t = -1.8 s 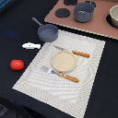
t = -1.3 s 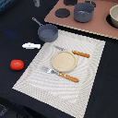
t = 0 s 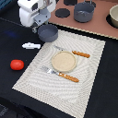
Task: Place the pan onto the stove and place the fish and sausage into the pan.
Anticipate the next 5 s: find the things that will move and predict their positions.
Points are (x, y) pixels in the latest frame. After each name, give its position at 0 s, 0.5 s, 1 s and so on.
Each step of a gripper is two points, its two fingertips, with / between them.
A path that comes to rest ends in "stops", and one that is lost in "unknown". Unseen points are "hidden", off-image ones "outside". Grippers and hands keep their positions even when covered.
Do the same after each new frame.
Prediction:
gray pan with long handle: (47, 32) (47, 32) (47, 32) (47, 32) (47, 30) (47, 26) (46, 22) (51, 7) (56, 2) (60, 1) (61, 3)
gripper: (36, 29)/(46, 22) (33, 33)/(43, 26) (33, 36)/(43, 29) (33, 39)/(43, 32) (33, 40)/(42, 34) (36, 38)/(39, 36) (40, 29)/(40, 29) (44, 12)/(44, 12) (50, 5)/(50, 4) (56, 4)/(56, 4) (57, 8)/(57, 8)

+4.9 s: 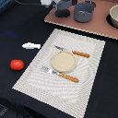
gray pan with long handle: (61, 3) (60, 6) (61, 9) stops
gripper: (57, 7)/(57, 7) (56, 11)/(56, 11) (57, 14)/(58, 14) (58, 15)/(59, 13) (57, 5)/outside (53, 2)/outside (45, 15)/(54, 7) (38, 29)/(45, 19) (32, 39)/(38, 28) (31, 46)/(37, 35) (31, 49)/(36, 39)

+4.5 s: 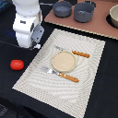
white toy fish: (31, 46) (31, 46) (31, 46) (34, 43) (39, 36) (45, 15) (50, 6) (54, 2) (60, 1) (62, 5) (63, 9)
gripper: (31, 46)/(37, 35) (31, 49)/(36, 39) (30, 50)/(35, 40) (32, 47)/(34, 44) (40, 36)/(42, 33) (46, 15)/(47, 13) (52, 6)/(52, 4) (57, 1)/outside outside (64, 1)/outside (64, 4)/outside

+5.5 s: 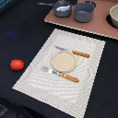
red oval toy sausage: (17, 65) (17, 65) (17, 65) (17, 65) (17, 65) (17, 65) (17, 65) (17, 65) (17, 65) (21, 57) (26, 44)
gripper: (62, 0)/outside (58, 3)/outside (51, 13)/(57, 4) (42, 24)/(49, 15) (29, 37)/(37, 26) (17, 51)/(26, 38) (15, 61)/(23, 47) (13, 66)/(22, 53) (13, 69)/(21, 56) (14, 68)/(20, 59) (20, 61)/(24, 53)

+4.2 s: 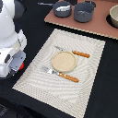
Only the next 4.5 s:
red oval toy sausage: (17, 65) (23, 52) (28, 39) (35, 22) (45, 11) (52, 1) hidden hidden (64, 2) (65, 7)
gripper: (13, 70)/(21, 57) (15, 67)/(20, 60) (24, 52)/(28, 45) (32, 27)/(34, 21) (44, 12)/(44, 6) (52, 3)/outside outside outside (64, 4)/outside (65, 2)/outside

